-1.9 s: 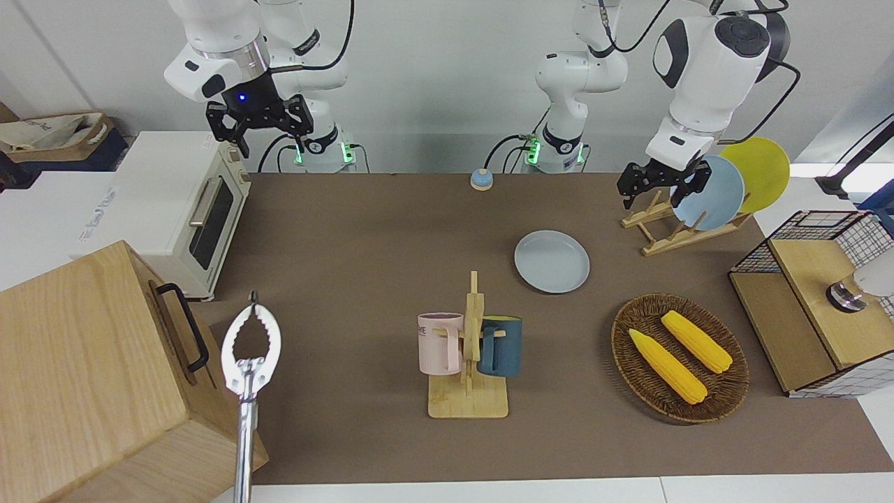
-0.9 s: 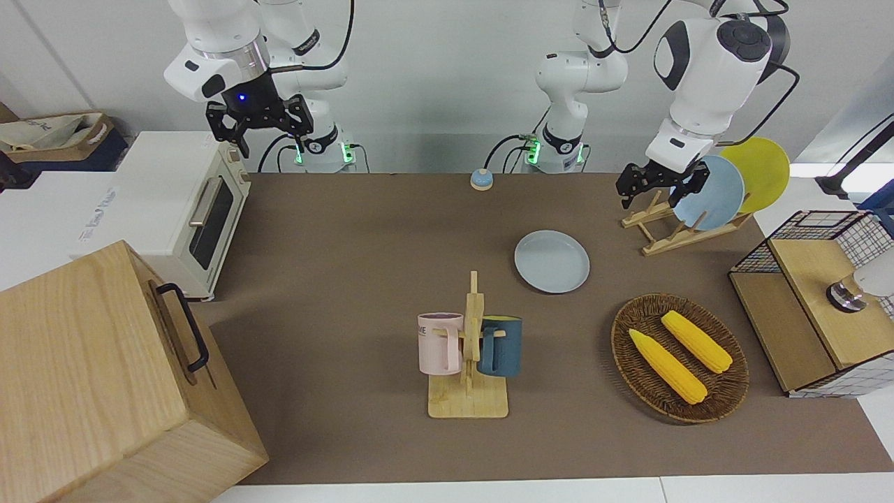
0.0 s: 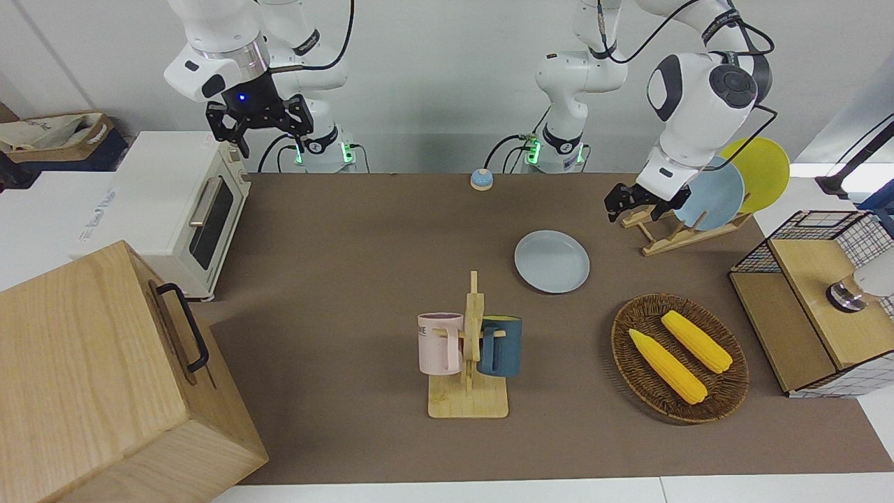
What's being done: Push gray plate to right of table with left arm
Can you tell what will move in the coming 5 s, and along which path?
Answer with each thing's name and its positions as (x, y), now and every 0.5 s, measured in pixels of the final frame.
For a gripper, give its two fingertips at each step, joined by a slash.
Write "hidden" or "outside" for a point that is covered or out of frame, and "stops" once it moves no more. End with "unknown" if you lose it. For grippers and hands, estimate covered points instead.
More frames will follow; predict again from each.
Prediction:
gray plate: (552, 261) (552, 261) (552, 261) (552, 261) (552, 261) (549, 261) (533, 259) (498, 259) (463, 261) (428, 264) (400, 266)
robot's left gripper: (611, 221)/(650, 219) (600, 235)/(635, 232) (586, 247)/(619, 243) (575, 255)/(608, 251) (579, 258)/(593, 256) (586, 257)/(588, 257) (567, 256)/(569, 255) (527, 252)/(528, 252) (481, 253)/(482, 253) (446, 255)/(447, 254) (427, 255)/(428, 255)

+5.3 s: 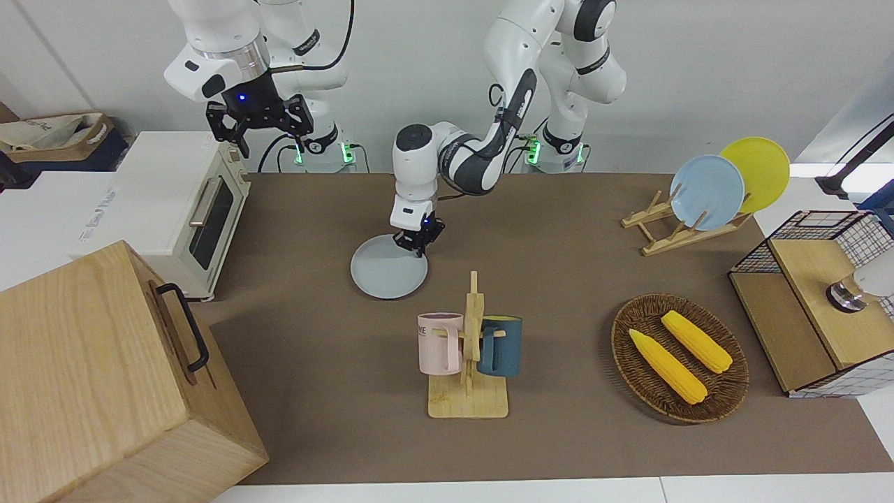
gray plate: (388, 267) (366, 266) (364, 264) (360, 270) stops
robot's left gripper: (409, 254)/(410, 254) (397, 254)/(398, 254) (393, 257)/(402, 253) (385, 261)/(414, 247) (404, 266)/(436, 250) (460, 259)/(497, 245) (529, 251)/(568, 240) (589, 249)/(631, 241) (631, 247)/(673, 242) (643, 233)/(687, 233) (632, 217)/(675, 218)

